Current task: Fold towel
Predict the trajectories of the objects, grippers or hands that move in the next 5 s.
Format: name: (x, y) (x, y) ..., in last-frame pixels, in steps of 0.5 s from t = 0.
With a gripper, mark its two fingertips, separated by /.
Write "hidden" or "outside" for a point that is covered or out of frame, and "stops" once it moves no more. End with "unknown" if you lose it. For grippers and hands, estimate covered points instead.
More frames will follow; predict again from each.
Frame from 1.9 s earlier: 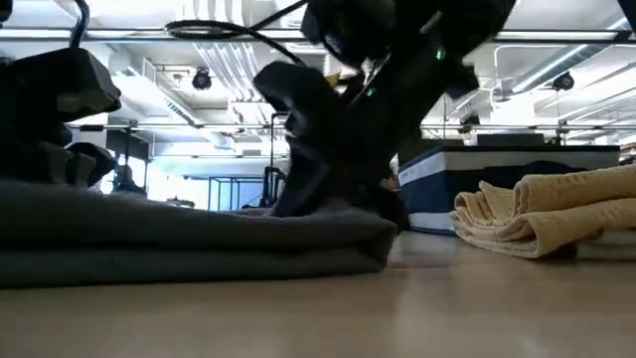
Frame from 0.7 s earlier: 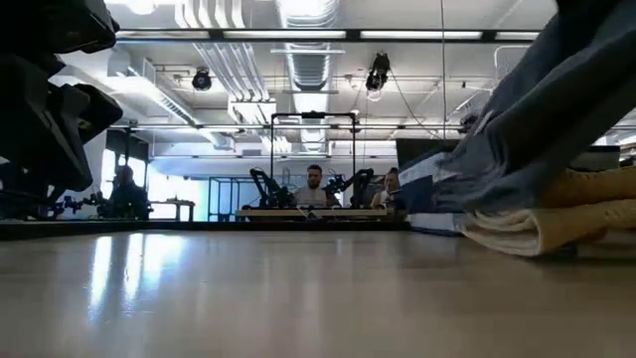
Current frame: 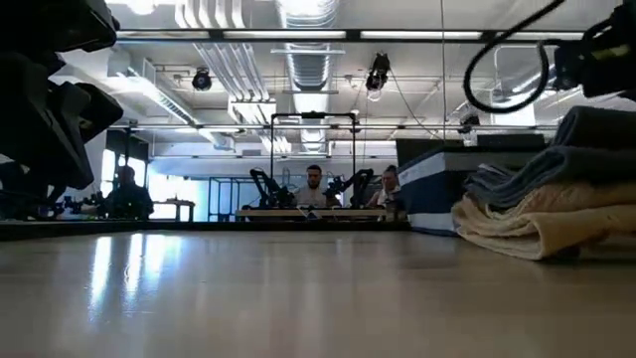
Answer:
dark gray towel: (570, 159) (570, 159) (570, 159) (506, 158) (425, 157) (365, 152) (337, 151) (318, 151) (299, 150) (320, 146) (351, 140)
yellow towel: (562, 218) (562, 218) (562, 218) (491, 217) (402, 217) (340, 216) (311, 216) (289, 216) (268, 216) (300, 208) (346, 199)
white towel: (608, 245) (608, 245) (608, 245) (538, 247) (449, 250) (396, 249) (371, 249) (352, 249) (334, 250) (350, 240) (375, 228)
left gripper: (89, 186)/(57, 197) (90, 183)/(57, 196) (95, 181)/(60, 194) (94, 182)/(52, 190) (90, 184)/(42, 187) (119, 67)/(86, 66) (137, 90)/(108, 85) (153, 148)/(125, 139) (168, 205)/(141, 193) (176, 183)/(145, 176) (183, 141)/(145, 142)
right gripper: outside outside outside outside (517, 204)/(542, 227) (474, 110)/(467, 97) (459, 114)/(473, 119) (451, 141)/(500, 178) (444, 169)/(526, 237) (439, 150)/(512, 213) (436, 120)/(488, 169)

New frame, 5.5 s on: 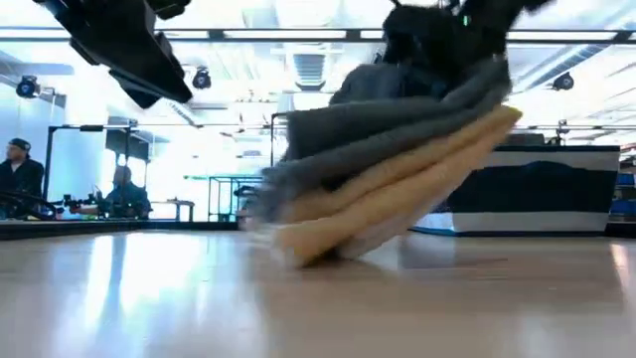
dark gray towel: (383, 134) (400, 89) (431, 87) (448, 111) (439, 113) (475, 149) hidden hidden hidden hidden hidden
yellow towel: (393, 189) (429, 121) (449, 111) (469, 125) (465, 111) hidden hidden hidden hidden hidden hidden
white towel: (399, 216) (426, 150) (454, 128) (478, 136) (471, 124) hidden hidden hidden hidden hidden hidden
left gripper: (190, 99)/(146, 107) (184, 97)/(141, 107) (184, 110)/(141, 115) (186, 112)/(142, 116) (190, 115)/(146, 119) (195, 125)/(150, 122) (197, 128)/(152, 123) (204, 108)/(158, 114) (214, 75)/(169, 98) (212, 87)/(161, 114) (195, 103)/(141, 137)
right gripper: (432, 89)/(463, 124) (429, 34)/(461, 57) (451, 51)/(483, 71) (469, 82)/(498, 100) (471, 70)/(502, 88) (482, 130)/(513, 139) (481, 153)/(516, 155) (468, 118)/(511, 128) (452, 61)/(505, 88) (441, 47)/(490, 90) (457, 66)/(496, 119)

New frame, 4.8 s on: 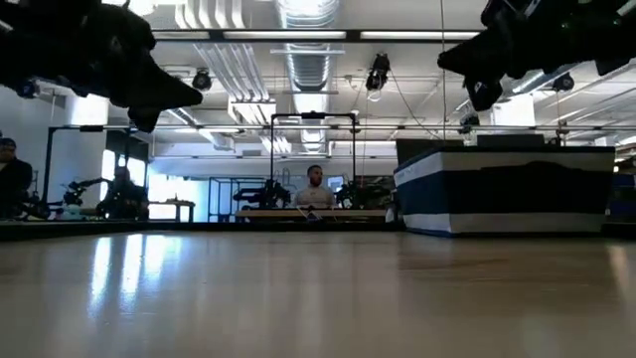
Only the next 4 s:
left gripper: (202, 98)/(148, 131) (186, 109)/(129, 146) (179, 132)/(122, 163) (167, 108)/(121, 149) (162, 97)/(121, 142) (161, 101)/(123, 142) (163, 119)/(128, 148) (163, 134)/(130, 157) (163, 140)/(130, 160)
right gripper: (437, 62)/(481, 110) (486, 73)/(520, 132) (493, 92)/(535, 143) (502, 87)/(535, 143) (506, 83)/(534, 141) stops

